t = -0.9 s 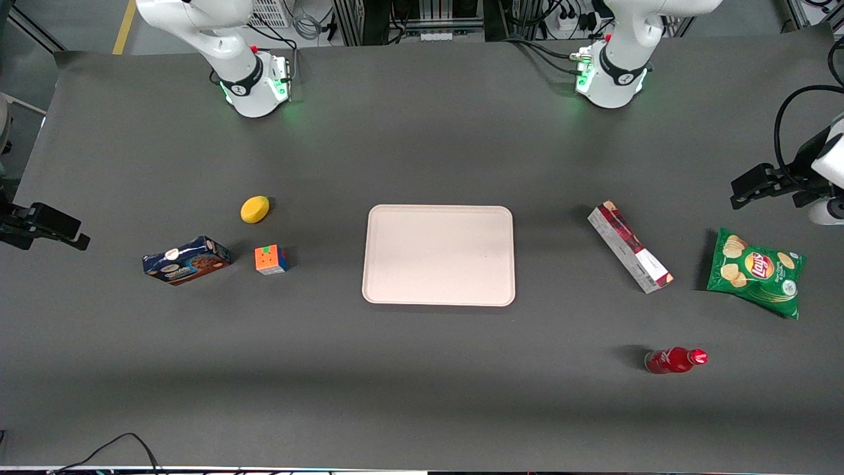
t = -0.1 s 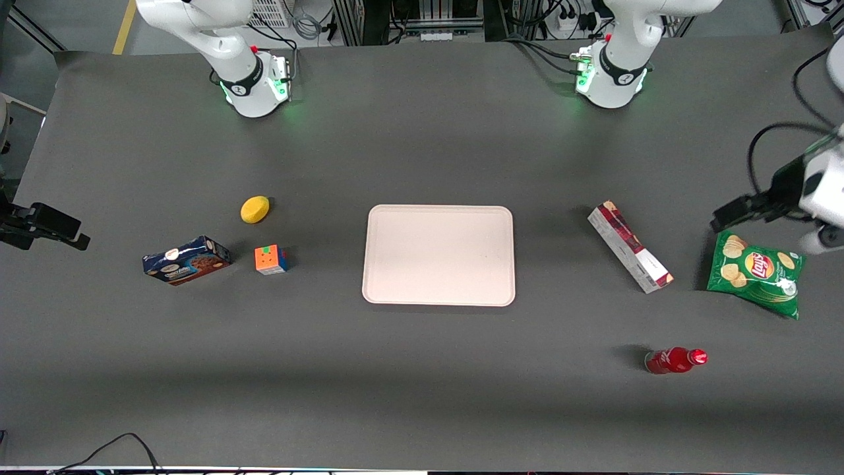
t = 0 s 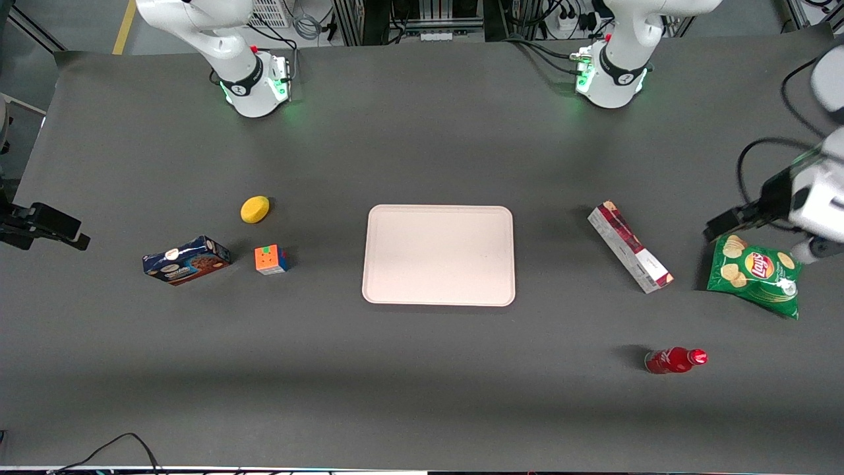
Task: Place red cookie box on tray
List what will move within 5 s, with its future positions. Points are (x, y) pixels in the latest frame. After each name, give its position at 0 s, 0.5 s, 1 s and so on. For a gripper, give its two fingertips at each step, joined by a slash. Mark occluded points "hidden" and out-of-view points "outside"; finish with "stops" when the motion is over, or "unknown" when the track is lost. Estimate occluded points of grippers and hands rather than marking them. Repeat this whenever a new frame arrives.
red cookie box: (630, 247) (630, 247) (630, 247) (630, 247) (630, 247) (632, 245) (607, 248) (555, 253) (522, 251) (494, 249) (494, 249)
gripper: (709, 235)/(754, 223) (662, 276)/(692, 254) (636, 270)/(662, 248) (616, 259)/(641, 238) (617, 253)/(634, 239) (623, 243)/(627, 241) (618, 248)/(622, 247) (527, 249)/(531, 249) (490, 254)/(494, 254) (495, 248)/(498, 248) (493, 246)/(500, 246)

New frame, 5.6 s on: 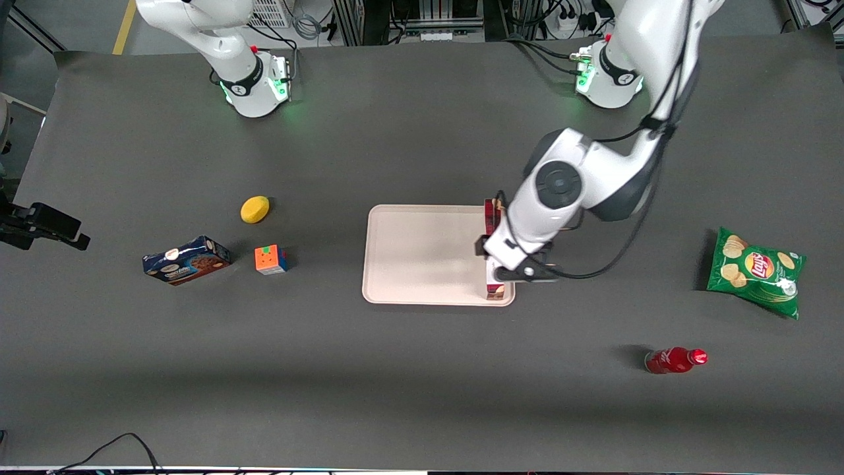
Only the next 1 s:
gripper: (487, 256)/(526, 255) (605, 268)/(653, 266) (748, 207)/(809, 207)

